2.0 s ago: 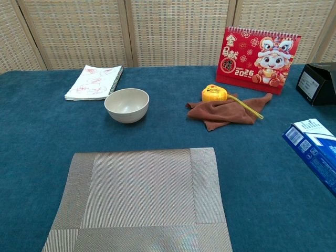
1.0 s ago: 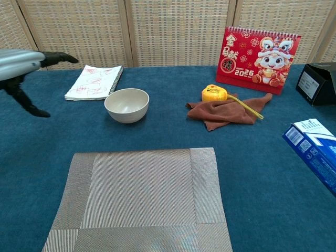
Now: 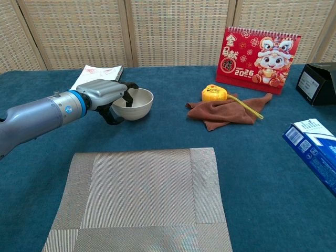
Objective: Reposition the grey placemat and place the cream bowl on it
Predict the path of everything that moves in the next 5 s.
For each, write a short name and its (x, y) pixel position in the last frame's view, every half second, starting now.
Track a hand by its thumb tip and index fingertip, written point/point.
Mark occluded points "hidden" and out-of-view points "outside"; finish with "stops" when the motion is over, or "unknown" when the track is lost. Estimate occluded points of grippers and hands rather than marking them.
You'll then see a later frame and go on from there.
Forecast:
cream bowl: (132, 104) (113, 75) (26, 67) (2, 91) (0, 105) (2, 101) (2, 104) stops
left robot hand: (122, 119)/(129, 106) (97, 82)/(103, 67) (18, 69)/(22, 51) outside (5, 98)/(14, 59) (36, 180)/(57, 154) (41, 234)/(63, 221) (28, 251)/(59, 250) (31, 251)/(55, 248) (54, 249)/(61, 248) (57, 245)/(61, 246)

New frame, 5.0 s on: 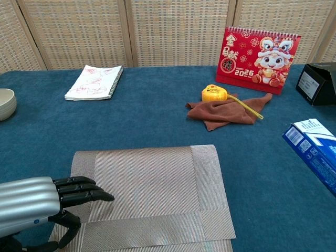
grey woven placemat: (144, 202) (142, 202) (139, 190) (141, 178) (144, 174) (144, 180) stops
left robot hand: (57, 245)/(61, 246) (72, 188)/(76, 187) (90, 101)/(94, 99) (98, 88)/(104, 73) (82, 89)/(90, 48) (46, 79)/(54, 24) outside outside outside outside outside
right robot hand: outside outside outside outside outside outside outside (300, 234)/(229, 193) (255, 251)/(188, 225) (234, 251)/(176, 234) (227, 251)/(175, 235)

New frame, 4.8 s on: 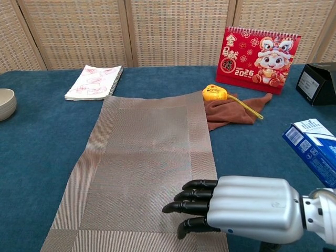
grey woven placemat: (144, 180) (144, 180) (145, 180) (154, 181) (204, 178) (232, 168) (237, 154) (239, 154) stops
left robot hand: outside outside outside outside outside outside outside outside (0, 110)/(33, 55) (46, 141)/(86, 90) (107, 185)/(147, 148)
right robot hand: (234, 251)/(180, 238) (217, 251)/(167, 230) (202, 239)/(170, 224) (208, 217)/(200, 219) (268, 179)/(262, 179) (282, 130)/(276, 129) (273, 90)/(266, 88) (324, 75)/(289, 38) outside outside outside

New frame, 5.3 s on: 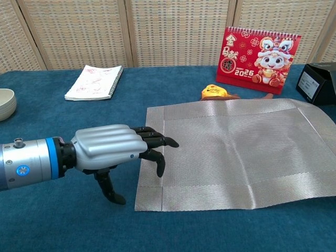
grey woven placemat: (239, 155) (239, 155) (239, 155) (240, 155) (237, 162) (213, 178) (185, 192) (175, 194) (167, 195) stops
left robot hand: (124, 202)/(160, 176) (130, 208)/(165, 184) (144, 201)/(172, 184) (154, 189)/(175, 181) (148, 180)/(158, 179) (103, 186)/(109, 189) (69, 217)/(75, 221) (60, 231)/(68, 235) (29, 244)/(95, 194) (19, 165)/(71, 99) outside

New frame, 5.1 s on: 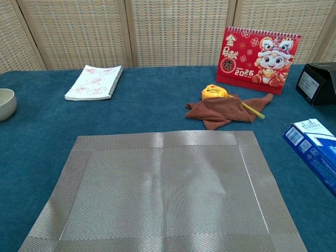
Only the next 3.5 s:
cream bowl: (2, 104) (2, 104) (3, 104) (14, 93) (69, 94) (130, 145) (150, 167) (149, 173)
left robot hand: outside outside outside outside (53, 110)/(53, 103) (102, 159)/(104, 156) (117, 183)/(131, 175) (103, 158)/(145, 108)

